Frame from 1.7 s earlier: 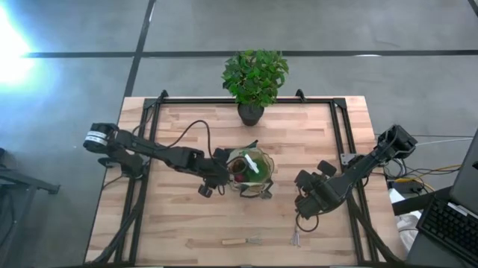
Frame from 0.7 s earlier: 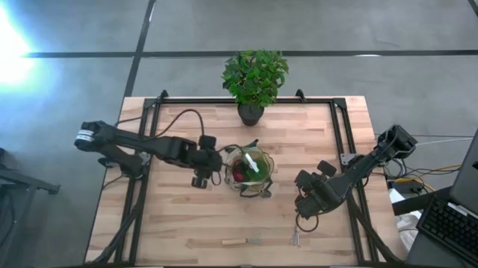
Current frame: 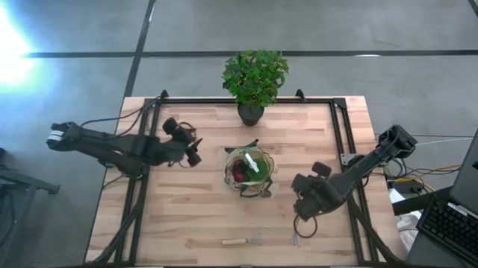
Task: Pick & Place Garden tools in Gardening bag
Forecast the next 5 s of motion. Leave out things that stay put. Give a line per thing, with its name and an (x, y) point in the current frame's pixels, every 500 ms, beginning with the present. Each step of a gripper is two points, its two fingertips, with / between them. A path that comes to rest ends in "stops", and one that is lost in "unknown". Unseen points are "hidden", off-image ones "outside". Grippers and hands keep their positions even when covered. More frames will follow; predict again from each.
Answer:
robot's left gripper: (196, 130)/(202, 138) (201, 126)/(207, 135) (201, 124)/(207, 133) (204, 128)/(210, 137) (208, 137)/(212, 146) stops
robot's right gripper: (304, 186)/(305, 184) (299, 220)/(300, 218) (273, 213)/(273, 211) (255, 223)/(255, 221) (245, 241)/(245, 234) (247, 220)/(249, 211) (245, 228)/(247, 221) (242, 246)/(243, 239) stops

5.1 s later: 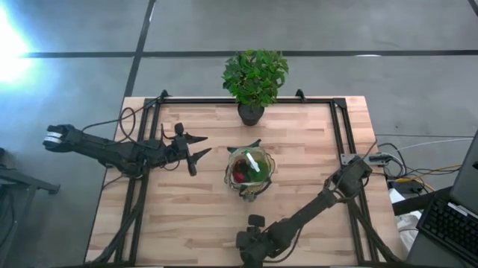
garden fork with wooden handle: (242, 241) (243, 240) (249, 233) (255, 213) (257, 194) (263, 182) (282, 173) (286, 172) (281, 172) (269, 177) (268, 177)
robot's left gripper: (208, 138)/(212, 148) (208, 138)/(211, 148) (208, 139)/(211, 149) (212, 152)/(213, 162) (213, 153)/(213, 164) (214, 153)/(214, 163) (214, 153)/(214, 163) (213, 149)/(215, 160) (219, 156)/(218, 166) (239, 171)/(238, 180) (252, 177)/(249, 185)
robot's right gripper: (244, 247)/(245, 239) (249, 241)/(249, 239) (255, 238)/(255, 235) (265, 217)/(265, 215) (257, 194)/(259, 192) (261, 181)/(263, 179) (277, 169)/(279, 167) (288, 169)/(290, 167) (286, 173)/(285, 171) (277, 170)/(276, 169) (273, 170)/(272, 169)

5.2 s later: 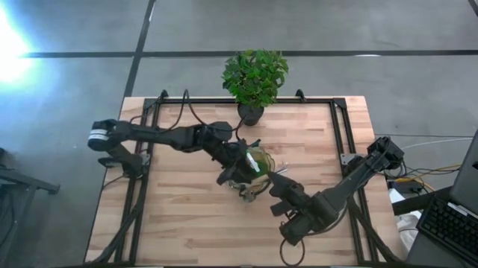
garden fork with wooden handle: (267, 176) (262, 178) (259, 177) (258, 176) (258, 175) (259, 176) (259, 179) (265, 173) (272, 163) (275, 149) (276, 140)
robot's left gripper: (254, 175)/(251, 183) (255, 178)/(250, 185) (260, 175)/(256, 181) (260, 178)/(256, 183) (258, 180)/(256, 182) (258, 180)/(257, 182) (260, 179)/(258, 181) (260, 181)/(258, 184) (272, 167)/(271, 170) (281, 150)/(280, 154) (280, 141)/(280, 146)
robot's right gripper: (270, 172)/(269, 171) (264, 172)/(263, 171) (259, 174)/(258, 173) (258, 172)/(257, 171) (259, 171)/(257, 171) (263, 166)/(261, 164) (272, 173)/(274, 170) (282, 160)/(287, 154) (308, 159)/(314, 149) (307, 160)/(312, 153) (302, 155)/(308, 148)

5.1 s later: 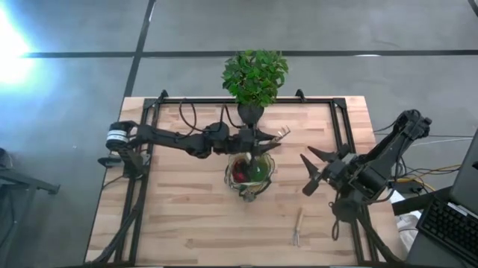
garden fork with wooden handle: (276, 139) (279, 136) (281, 144) (280, 143) (281, 144) (281, 144) (281, 144) (281, 144) (282, 144) (290, 141) (293, 145)
robot's left gripper: (280, 140)/(281, 144) (283, 135)/(284, 139) (285, 142)/(286, 146) (285, 142)/(285, 146) (285, 143)/(285, 147) (285, 143)/(285, 147) (285, 143)/(285, 147) (285, 143)/(285, 147) (285, 142)/(285, 148) (279, 143)/(280, 151) (255, 141)/(256, 150)
robot's right gripper: (301, 154)/(307, 148) (294, 155)/(301, 148) (289, 155)/(294, 149) (307, 202)/(304, 195) (304, 154)/(305, 148) (292, 151)/(296, 143) (282, 149)/(286, 139) (275, 145)/(278, 139) (277, 142)/(278, 140) (289, 134)/(290, 131) (289, 147)/(290, 145)

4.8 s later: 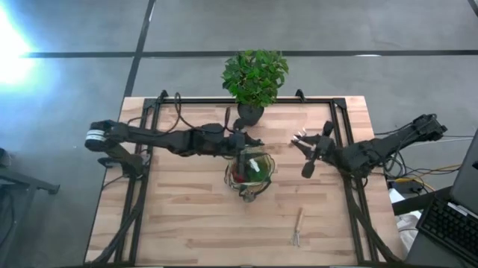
garden fork with wooden handle: (297, 139) (288, 153) (283, 157) (276, 156) (271, 157) (272, 159) (273, 160) (270, 161) (267, 162) stops
robot's left gripper: (264, 144)/(265, 153) (241, 141)/(242, 149) (236, 142)/(237, 150) stops
robot's right gripper: (292, 140)/(293, 138) (283, 156)/(283, 154) (277, 160)/(278, 158) (270, 159)/(270, 157) (267, 160)/(267, 158) (265, 162)/(265, 160) (269, 162)/(269, 160) (268, 164)/(268, 162) (264, 166)/(264, 164) (264, 169)/(264, 167) (264, 170)/(264, 165)

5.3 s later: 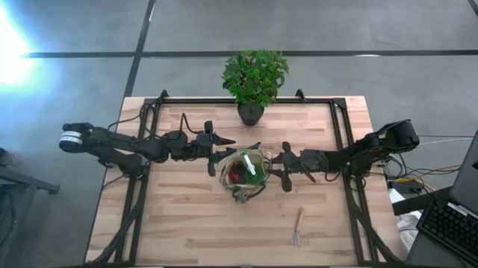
robot's right gripper: (264, 170)/(264, 163) (265, 170)/(265, 163) (272, 167)/(272, 160) (279, 167)/(279, 161) (285, 184)/(285, 178) (293, 201)/(292, 196) (306, 210)/(307, 205) (307, 217)/(306, 211) (300, 220)/(297, 216) (303, 222)/(299, 218) (301, 226)/(295, 222)

